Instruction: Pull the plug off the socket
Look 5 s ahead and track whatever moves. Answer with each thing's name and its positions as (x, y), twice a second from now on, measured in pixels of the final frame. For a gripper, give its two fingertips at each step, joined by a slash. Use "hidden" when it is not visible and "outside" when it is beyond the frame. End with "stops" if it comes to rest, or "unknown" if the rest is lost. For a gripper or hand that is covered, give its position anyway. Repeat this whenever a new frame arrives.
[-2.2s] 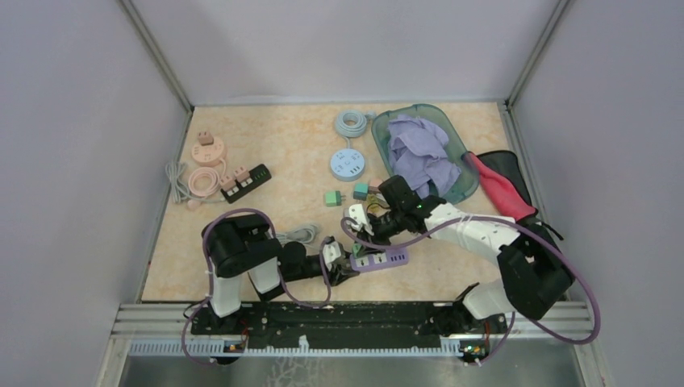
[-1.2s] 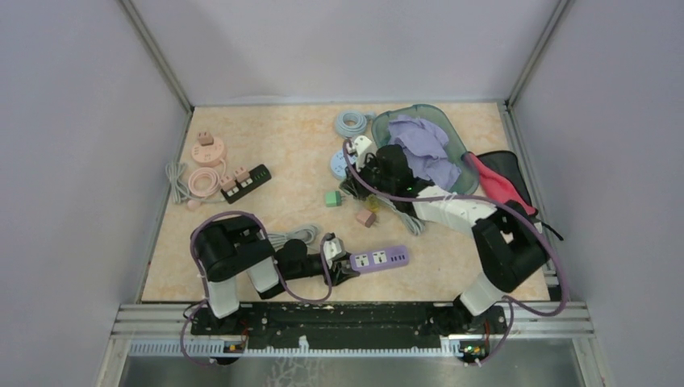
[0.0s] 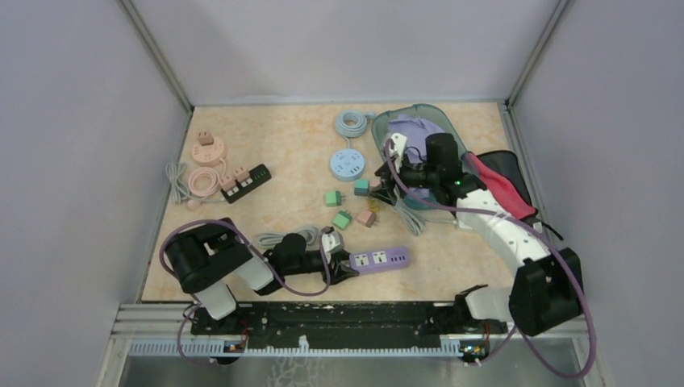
purple power strip: (377, 260) (374, 235) (346, 188) (326, 142) (322, 128) stops
robot's left gripper: (355, 258)/(359, 272) (350, 236)/(356, 250) (325, 193)/(336, 202) (302, 151)/(315, 154) (308, 140)/(321, 139) (309, 143)/(325, 140) (307, 137)/(330, 137) (306, 125)/(327, 133) (255, 131)/(283, 142) (221, 152)/(247, 153) (222, 164)/(247, 169)
robot's right gripper: (368, 192)/(375, 174) (388, 184)/(397, 166) (395, 174)/(406, 157) (394, 175)/(406, 158) (394, 176)/(405, 158) (394, 176)/(405, 158) (394, 178)/(404, 160) (393, 179)/(403, 161) (390, 184)/(398, 166) (373, 210)/(377, 189) (368, 216)/(371, 194)

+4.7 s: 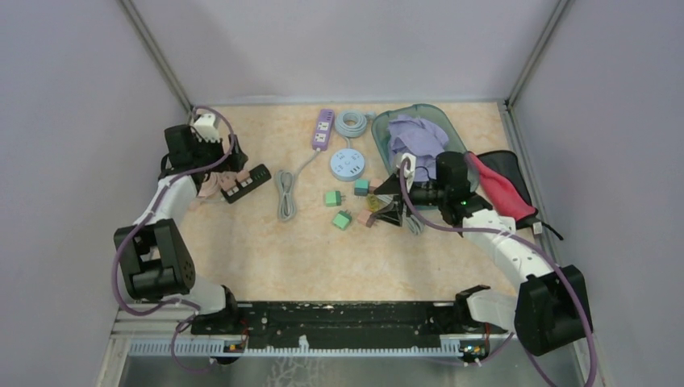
black power strip: (246, 183) (246, 183) (246, 183) (246, 183) (245, 179) (259, 179) (311, 204) (349, 246) (366, 263) (372, 260) (372, 261)
pink plug: (242, 174) hidden (242, 174) (242, 174) hidden hidden (298, 194) (340, 237) (364, 254) (371, 252) (371, 252)
pink plug: (227, 183) hidden hidden hidden hidden hidden (287, 202) (317, 232) hidden (355, 257) (354, 258)
robot's left gripper: (220, 155)/(246, 157) (223, 167)/(247, 175) (229, 174)/(250, 186) (231, 179)/(250, 191) (235, 180)/(246, 188) (240, 172)/(252, 178) (296, 202)/(304, 215) (341, 250)/(344, 265) (359, 255)/(363, 270) (366, 239)/(374, 269) (343, 231)/(356, 262)
robot's right gripper: (370, 214)/(373, 192) (367, 218)/(370, 196) (366, 220)/(369, 198) (366, 220)/(369, 199) (366, 221)/(369, 200) (367, 220)/(369, 198) (375, 212)/(379, 186) (388, 202)/(395, 176) (390, 215)/(392, 189) (393, 236)/(390, 202) (384, 254)/(374, 222)

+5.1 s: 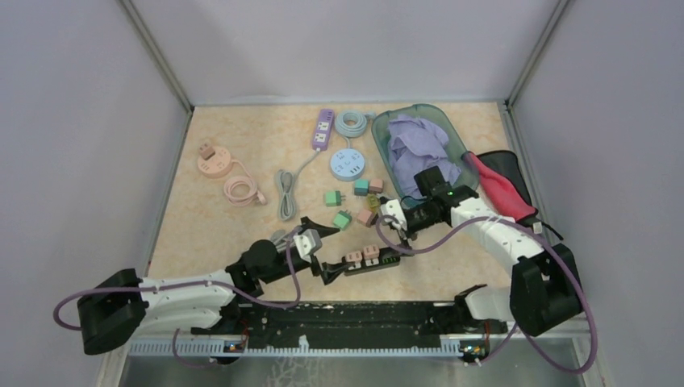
robot's left gripper: (341, 232)/(354, 262) (339, 245)/(349, 271) (345, 247)/(353, 268) (356, 249)/(362, 266) stops
robot's right gripper: (382, 256)/(371, 225) (370, 260)/(362, 240) (369, 258)/(366, 249) stops

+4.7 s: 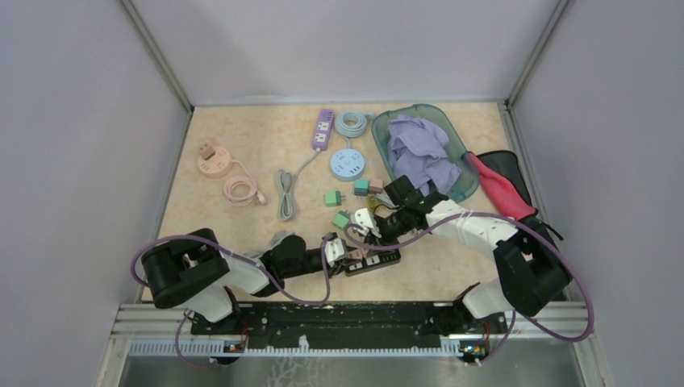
pink plug: (370, 243) (369, 238) (367, 229) (363, 210) (361, 198) (359, 201) stops
robot's right gripper: (365, 254)/(363, 247) (367, 249)/(365, 241) (367, 236)/(365, 229) (361, 217)/(363, 210) (360, 197)/(364, 192) (353, 205)/(359, 201) (353, 204)/(363, 196) (356, 198)/(363, 187) (375, 250)/(367, 218) (376, 273)/(362, 245) (373, 267)/(363, 248)

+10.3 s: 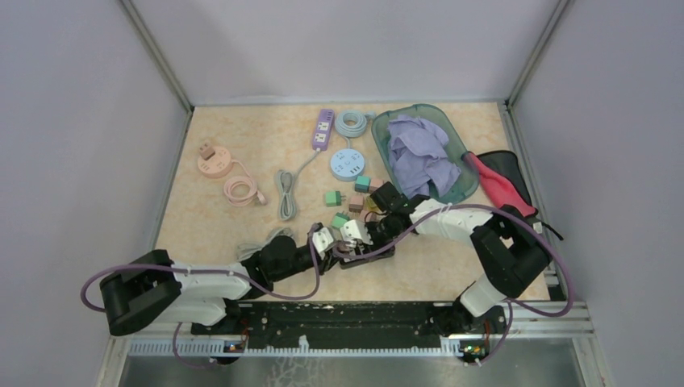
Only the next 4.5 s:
black power strip: (367, 254) (369, 252) (369, 252) (369, 252) (369, 252) (369, 252) (371, 251) (358, 229) (327, 166) (311, 146)
pink plug: (342, 248) (322, 228) (315, 200) (318, 190) (319, 183) stops
robot's left gripper: (345, 244)/(349, 251) (322, 220)/(327, 225) (312, 193)/(317, 193) (317, 176)/(322, 173) (310, 176)/(326, 168) (292, 162)/(312, 160) (275, 145)/(299, 159) (240, 176)/(271, 185) (217, 175)/(251, 179) (216, 175)/(251, 178)
robot's right gripper: (369, 258)/(364, 244) (371, 257)/(366, 243) (372, 257)/(367, 243) (372, 257)/(367, 243) (372, 257)/(367, 243) (372, 257)/(367, 243) (373, 257)/(368, 243) (364, 239)/(360, 224) (326, 171)/(325, 156) (306, 153)/(311, 140)

